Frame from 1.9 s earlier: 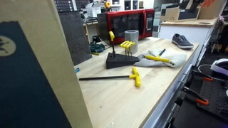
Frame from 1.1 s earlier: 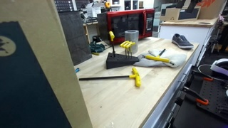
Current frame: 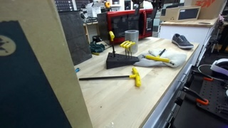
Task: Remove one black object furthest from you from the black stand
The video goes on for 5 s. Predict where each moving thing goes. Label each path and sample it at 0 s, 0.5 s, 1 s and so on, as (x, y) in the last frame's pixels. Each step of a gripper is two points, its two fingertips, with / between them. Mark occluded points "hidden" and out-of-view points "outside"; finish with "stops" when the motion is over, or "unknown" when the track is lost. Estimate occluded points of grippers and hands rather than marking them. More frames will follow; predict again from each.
black T-handle hex key with yellow grip: (113, 42) (113, 42) (113, 42) (113, 42) (113, 42) (112, 41) (111, 39) (108, 37) (107, 40) stops
black wedge-shaped stand with small hex keys: (120, 61) (120, 61) (120, 61) (120, 61) (120, 61) (120, 61) (118, 59) (114, 58) (112, 60) stops
gripper: (151, 19)/(136, 15) (135, 21)/(120, 18) (125, 25)/(109, 24) (120, 31)/(105, 30) (117, 38)/(105, 39) (113, 38)/(109, 38) (112, 35)/(109, 36) (109, 33)/(106, 33) (108, 38)/(105, 38) (109, 37)/(106, 36) (110, 37)/(107, 37)

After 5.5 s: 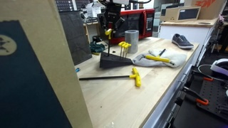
black T-handle hex key with yellow grip: (109, 39) (110, 39) (110, 39) (111, 40) (116, 42) (113, 39) (106, 36) (104, 35) (105, 31) (116, 12) (140, 16)
black wedge-shaped stand with small hex keys: (114, 60) (115, 60) (115, 60) (115, 60) (121, 62) (120, 59) (112, 60) (107, 62) stops
gripper: (111, 37)/(108, 36) (112, 37)/(109, 37) (112, 37)/(108, 36) (112, 37)/(109, 36) (118, 40)/(115, 40) (115, 36)/(112, 37) (105, 32)/(102, 32) (104, 34)/(101, 34) (105, 29)/(102, 29) (115, 11)/(112, 10) (140, 13)/(137, 14)

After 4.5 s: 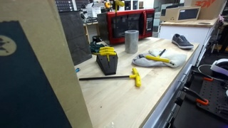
black T-handle hex key with yellow grip: (117, 11) (141, 16) (156, 23) (159, 34) (161, 40) (161, 42) (158, 42) (156, 52) (156, 55) stops
gripper: (117, 10)/(114, 10) (141, 14)/(139, 14) (155, 21)/(153, 23) (157, 33)/(156, 35) (160, 40)/(159, 42) (160, 43)/(159, 46) (157, 41)/(156, 44) (156, 40)/(156, 44) (155, 34)/(154, 40) (148, 26)/(141, 28) (135, 27)/(126, 27)

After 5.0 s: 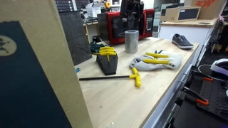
gripper: (135, 27)/(126, 27) (125, 33)/(115, 35) (117, 37)/(107, 39) (113, 42)/(103, 44) (118, 42)/(107, 44) (122, 48)/(116, 50) (120, 57)/(120, 57) (116, 56)/(116, 56) (110, 55)/(110, 55) (105, 52)/(105, 52) (104, 32)/(99, 31)

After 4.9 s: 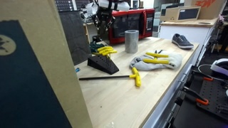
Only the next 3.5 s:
gripper: (103, 34)/(99, 34) (112, 28)/(101, 29) (115, 35)/(109, 38) (115, 37)/(110, 41) (112, 40)/(109, 45) (109, 44)/(109, 48) (110, 42)/(109, 45) (121, 32)/(116, 33)

